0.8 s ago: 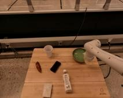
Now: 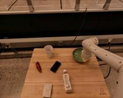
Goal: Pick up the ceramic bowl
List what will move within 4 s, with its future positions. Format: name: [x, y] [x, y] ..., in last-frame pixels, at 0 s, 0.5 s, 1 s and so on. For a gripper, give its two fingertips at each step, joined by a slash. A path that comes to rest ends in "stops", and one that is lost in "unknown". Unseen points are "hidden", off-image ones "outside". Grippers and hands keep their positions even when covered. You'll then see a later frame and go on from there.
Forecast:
green ceramic bowl: [80, 55] [80, 55] [80, 55] [80, 55] [80, 55] [80, 55] [80, 55] [80, 53] [80, 51]
robot's right gripper: [88, 63]/[80, 56] [88, 63]/[79, 55] [89, 63]/[81, 54] [88, 64]/[81, 56] [86, 62]/[82, 58] [85, 60]/[85, 60] [86, 59]/[86, 58] [87, 56]/[86, 56] [87, 54]/[86, 54]

